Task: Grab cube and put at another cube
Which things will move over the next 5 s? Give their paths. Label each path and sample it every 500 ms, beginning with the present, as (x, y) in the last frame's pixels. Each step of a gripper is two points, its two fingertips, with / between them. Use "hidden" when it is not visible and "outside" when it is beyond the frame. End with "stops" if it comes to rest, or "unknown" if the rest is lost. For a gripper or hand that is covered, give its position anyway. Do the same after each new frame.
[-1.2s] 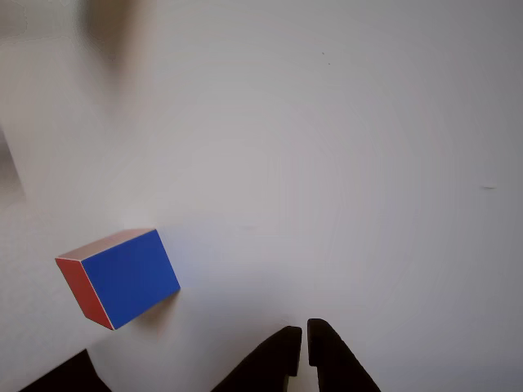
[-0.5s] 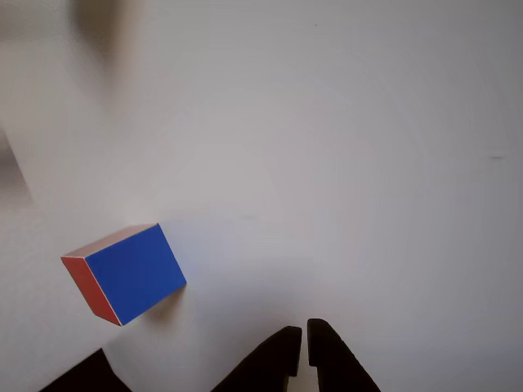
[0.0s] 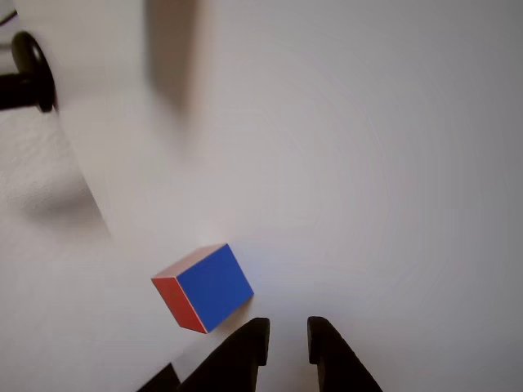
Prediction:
wooden cube with green face: hidden (163, 63) (199, 146) (200, 232) (199, 264) (185, 285) (192, 315) (214, 341) (219, 332) stops
black robot gripper: (264, 318)/(314, 317) (150, 314)/(315, 313) (90, 324)/(315, 313) (56, 335)/(315, 314) (57, 334)/(315, 314) (63, 332)/(315, 314) (87, 330)/(316, 314) (117, 328)/(317, 314) (129, 324)/(315, 314) stops

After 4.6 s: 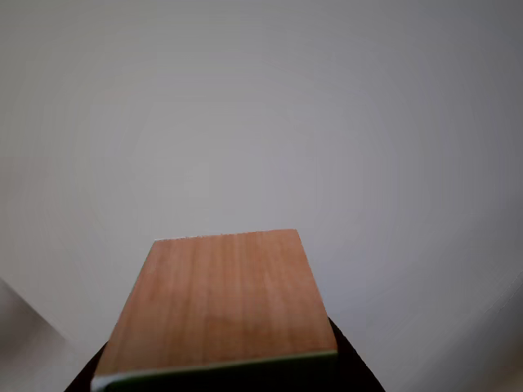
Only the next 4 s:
wooden cube with green face: (219, 332) (219, 332) (219, 332) (219, 332) (214, 326) (213, 291) (214, 171) (296, 241) (186, 302)
black robot gripper: (129, 324)/(315, 314) (129, 324)/(315, 314) (129, 324)/(315, 314) (129, 324)/(315, 314) (113, 325)/(316, 313) (64, 333)/(316, 313) (37, 340)/(315, 314) (42, 340)/(315, 314) (288, 325)/(314, 319)

